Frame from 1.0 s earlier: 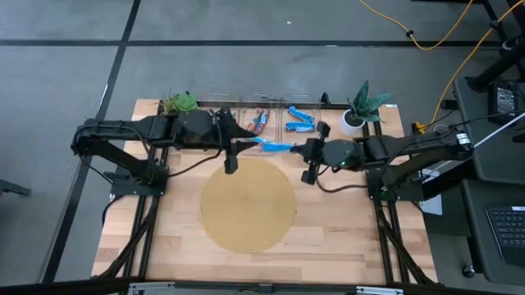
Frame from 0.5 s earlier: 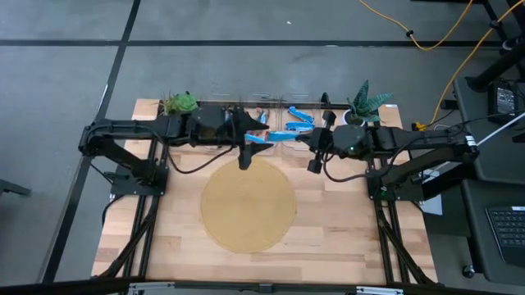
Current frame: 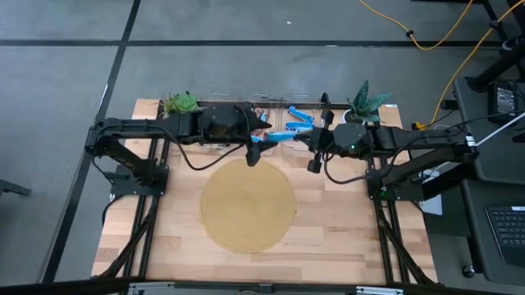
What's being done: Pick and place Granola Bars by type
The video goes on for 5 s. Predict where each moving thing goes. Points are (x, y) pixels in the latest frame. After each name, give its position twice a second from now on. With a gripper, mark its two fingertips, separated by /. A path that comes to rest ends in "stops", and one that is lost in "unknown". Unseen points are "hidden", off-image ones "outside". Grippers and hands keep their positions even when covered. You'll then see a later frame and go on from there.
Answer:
blue and red wrapped granola bar: (281, 136) (280, 134) (280, 134) (280, 134) (274, 130) (260, 111) (260, 116) (262, 122) stops
robot's left gripper: (272, 126)/(277, 143) (276, 133)/(279, 142) (281, 137)/(281, 139) (281, 139)/(281, 139) (277, 137)/(277, 137) (265, 118)/(265, 118) (263, 117)/(263, 117) (264, 126)/(264, 126) (257, 120)/(262, 126) (251, 104)/(256, 112) (209, 121)/(207, 131)
robot's right gripper: (295, 137)/(295, 137) (294, 135)/(294, 135) (294, 136)/(294, 136) (292, 138)/(293, 135) (298, 131)/(304, 115) (323, 116)/(333, 100) (343, 114)/(353, 99) (345, 120)/(354, 105) (344, 129)/(351, 114) (361, 124)/(370, 109) (376, 121)/(384, 106)

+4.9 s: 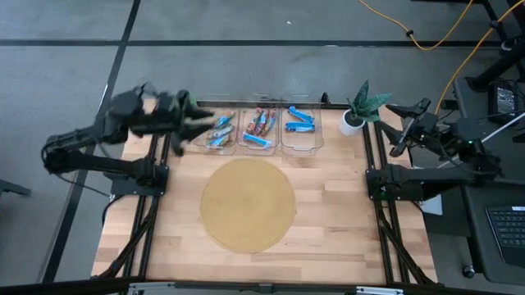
robot's left gripper: (218, 111)/(217, 121) (196, 140)/(194, 147) (211, 153)/(212, 159) (212, 161)/(212, 166) stops
robot's right gripper: (376, 121)/(384, 106) (376, 121)/(384, 106) (375, 123)/(383, 108) (372, 127)/(380, 112) (382, 143)/(383, 128) (346, 167)/(343, 157) (334, 173)/(333, 172) (332, 177)/(331, 174) stops

